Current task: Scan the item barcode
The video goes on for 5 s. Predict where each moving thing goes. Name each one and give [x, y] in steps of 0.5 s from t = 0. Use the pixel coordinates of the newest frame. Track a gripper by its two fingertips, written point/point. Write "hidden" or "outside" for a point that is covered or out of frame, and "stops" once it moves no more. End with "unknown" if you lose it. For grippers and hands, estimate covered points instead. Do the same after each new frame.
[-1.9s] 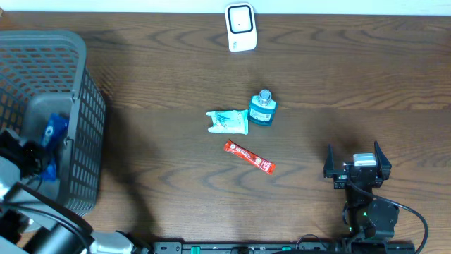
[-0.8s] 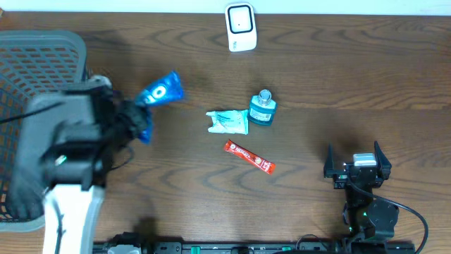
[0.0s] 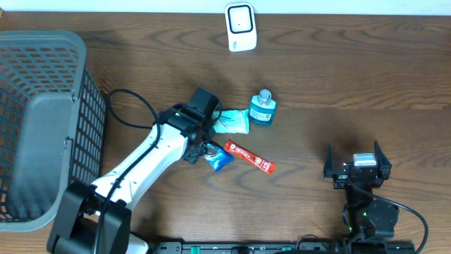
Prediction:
robot's left gripper: [191, 152]/[202, 136] [165, 87]/[196, 63] outside outside outside outside outside outside outside outside outside
robot's right gripper: [331, 145]/[372, 142] [331, 145]/[372, 142] [333, 141]/[376, 139] [323, 128]/[362, 118] [319, 93]/[355, 87] [305, 87]/[340, 78] [287, 86]/[324, 72] [270, 86]/[302, 64] [249, 99]/[275, 75] [249, 108]/[269, 85] [249, 115]/[266, 94]

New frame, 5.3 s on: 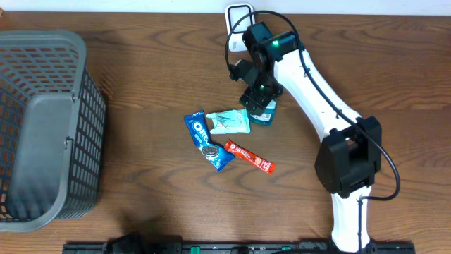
teal mouthwash bottle: [262, 109] [262, 114] [263, 119] [252, 118] [226, 109] [218, 100] [245, 96] [313, 134] [331, 138] stops
robot's left gripper: outside outside outside outside outside outside outside/[8, 200] outside/[11, 198] outside/[12, 198] outside/[16, 195] outside/[21, 190]
robot's right gripper: [251, 111]/[266, 92] [254, 106]/[261, 98] [255, 114]/[263, 107] [245, 110]/[253, 105] [226, 95]/[231, 92] [220, 85]/[223, 82] [227, 69]/[231, 66] [242, 80]/[257, 69] [256, 87]/[293, 85] [272, 69]/[302, 92] [337, 85]/[367, 119]

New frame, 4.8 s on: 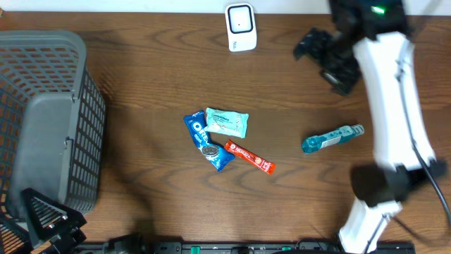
teal mouthwash bottle: [331, 138] [331, 138] [331, 138] [331, 138] [331, 138] [331, 138] [331, 140] [321, 127] [292, 74] [262, 41] [253, 30]
robot's left gripper: outside/[25, 190] outside/[20, 191] [0, 218]/[25, 189] [4, 218]/[29, 188] [7, 215]/[33, 185] [14, 215]/[40, 184] [22, 217]/[48, 184] [32, 222]/[59, 187] stops
robot's right gripper: [302, 60]/[332, 88] [350, 116]/[370, 146] [333, 123]/[350, 151] [338, 121]/[353, 146] [335, 124]/[348, 144] [335, 128]/[346, 144] [336, 133]/[342, 141] [326, 116]/[331, 124] [291, 62]/[296, 70] [261, 15]/[265, 21] [254, 21]/[255, 27]

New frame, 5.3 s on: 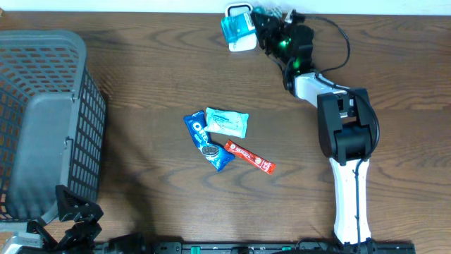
teal mouthwash bottle: [247, 23] [242, 15] [253, 26] [327, 60] [391, 87] hidden hidden hidden hidden hidden hidden
robot's right gripper: [252, 11]/[253, 18] [246, 11]/[247, 18] [254, 13]/[254, 19] [330, 18]/[333, 28] outside outside outside outside outside [315, 68]/[340, 89] [225, 111]/[254, 91]

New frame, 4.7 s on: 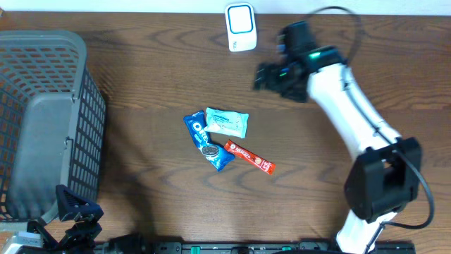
blue Oreo cookie pack: [207, 141] [207, 141] [207, 141] [208, 142] [208, 142] [206, 144] [205, 144] [204, 144] [204, 144] [202, 142] [198, 138]
mint green wipes pack: [227, 123] [227, 123] hidden [228, 123] hidden [226, 144] [229, 146] [230, 147] hidden hidden [236, 137]
red Nescafe sachet: [249, 157] [249, 157] [249, 157] [252, 160] [254, 161] [256, 165] [257, 164] [258, 164] [258, 164] [260, 169] [262, 175]
robot's right gripper: [249, 87]/[281, 93] [228, 116]/[251, 91] [221, 140]/[235, 111] [226, 138]/[236, 114] [227, 129]/[230, 123] [226, 141]/[226, 141] [230, 128]/[243, 123] [230, 139]/[253, 122] [225, 168]/[244, 143] [235, 162]/[248, 145] [229, 149]/[242, 130]

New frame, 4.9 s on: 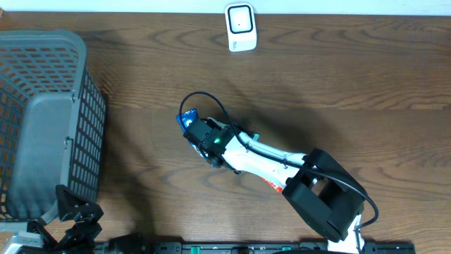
mint green wipes pack: [236, 137] hidden hidden [231, 131] [230, 127] [226, 105] [222, 58] [222, 17] [238, 10] [283, 37] [401, 64]
red Nescafe sachet: [262, 176] [262, 168] [263, 164] stops
robot's right gripper: [231, 152]/[243, 133] [237, 141]/[237, 141] [226, 153]/[226, 153] [230, 135]/[230, 135] [229, 130]/[229, 130] [225, 107]/[225, 107] [224, 61]/[224, 61] [224, 21]/[224, 21] [241, 13]/[241, 13] [295, 36]/[295, 36] [422, 64]/[423, 64]

